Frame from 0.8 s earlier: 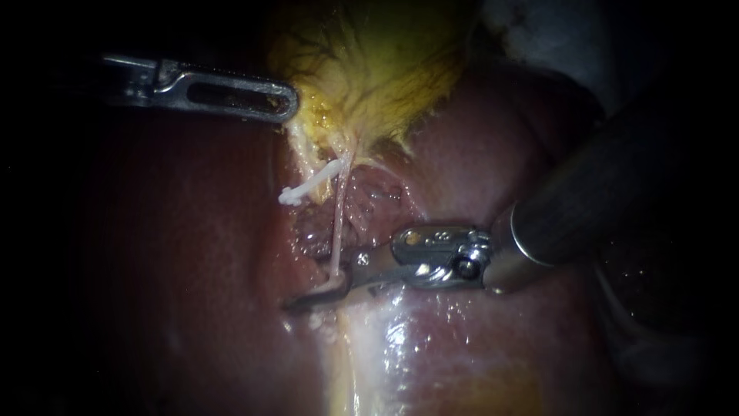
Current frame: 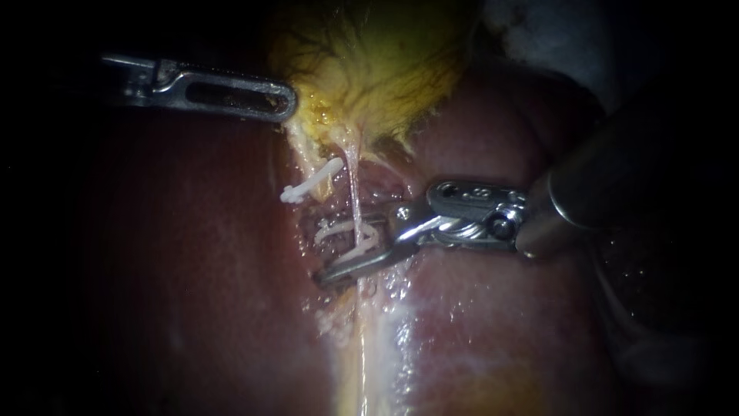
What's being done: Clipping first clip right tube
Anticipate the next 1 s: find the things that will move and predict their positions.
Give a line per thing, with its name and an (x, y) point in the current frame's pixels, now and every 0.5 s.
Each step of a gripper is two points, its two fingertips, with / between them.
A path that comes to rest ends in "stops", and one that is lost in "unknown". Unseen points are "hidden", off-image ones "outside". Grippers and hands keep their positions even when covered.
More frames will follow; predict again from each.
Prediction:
white surgical clip: (349, 242) (341, 290) (334, 309)
thin pink tube: (357, 215) (349, 232) (346, 236)
right gripper: (316, 281)/(311, 222) (324, 339)/(298, 281) (313, 348)/(291, 309)

